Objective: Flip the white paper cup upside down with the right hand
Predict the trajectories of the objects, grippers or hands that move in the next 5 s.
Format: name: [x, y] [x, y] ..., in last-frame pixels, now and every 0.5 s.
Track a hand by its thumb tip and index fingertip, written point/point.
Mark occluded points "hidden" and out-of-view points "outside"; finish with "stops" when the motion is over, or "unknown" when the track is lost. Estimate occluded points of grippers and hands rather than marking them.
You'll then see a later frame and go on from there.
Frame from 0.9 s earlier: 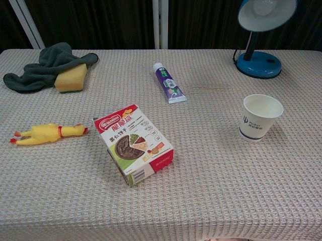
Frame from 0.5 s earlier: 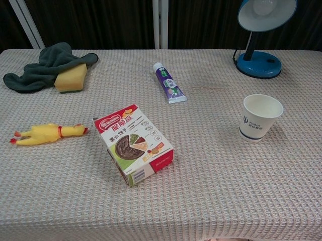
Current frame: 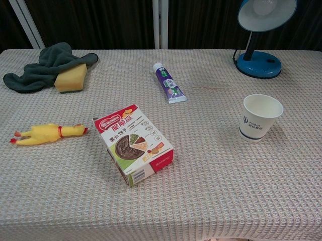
white paper cup: [259, 117] [259, 117] [259, 117] [259, 117] [259, 117] [260, 117] [264, 110] [270, 103] [267, 112] [268, 122] [273, 126]
right robot hand: outside outside [282, 127]/[246, 77] [277, 130]/[241, 82] [267, 130]/[237, 94] [267, 127]/[242, 99] [270, 118]/[250, 93] [279, 110]/[267, 84] [275, 120]/[267, 94] [281, 130]/[273, 96] [295, 130]/[282, 82]

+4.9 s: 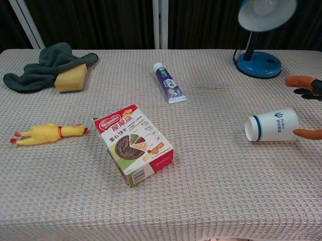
white paper cup: [273, 126] [273, 126] [273, 126] [274, 127] [269, 111] [259, 89] [253, 100] [248, 119] [253, 126] [250, 127] [250, 127]
right robot hand: [295, 132]/[287, 83] [293, 126]/[264, 77] [264, 141]/[241, 113] [264, 142]/[246, 118] [258, 123]/[244, 98] [249, 93]/[241, 67] [252, 95]/[243, 75] [251, 114]/[236, 93] [255, 127]/[240, 99] [285, 115]/[272, 62] outside

